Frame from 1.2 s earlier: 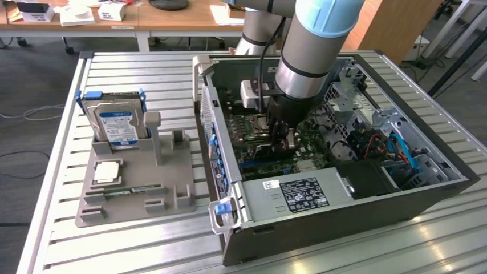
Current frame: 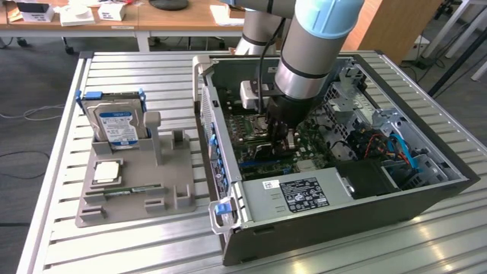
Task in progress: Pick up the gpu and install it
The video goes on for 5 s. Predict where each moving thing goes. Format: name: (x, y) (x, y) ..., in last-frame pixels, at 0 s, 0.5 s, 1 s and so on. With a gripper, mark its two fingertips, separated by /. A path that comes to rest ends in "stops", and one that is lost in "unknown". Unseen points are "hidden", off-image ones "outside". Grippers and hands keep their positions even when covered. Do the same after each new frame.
black robot gripper: (275, 156)/(272, 145) (276, 155)/(272, 144) (276, 154)/(272, 142) (277, 151)/(273, 139) (277, 146)/(273, 135) (278, 142)/(274, 131) (279, 139)/(275, 128) (279, 139)/(275, 128) (279, 139)/(275, 128) (278, 137)/(275, 130) (276, 135)/(275, 131)

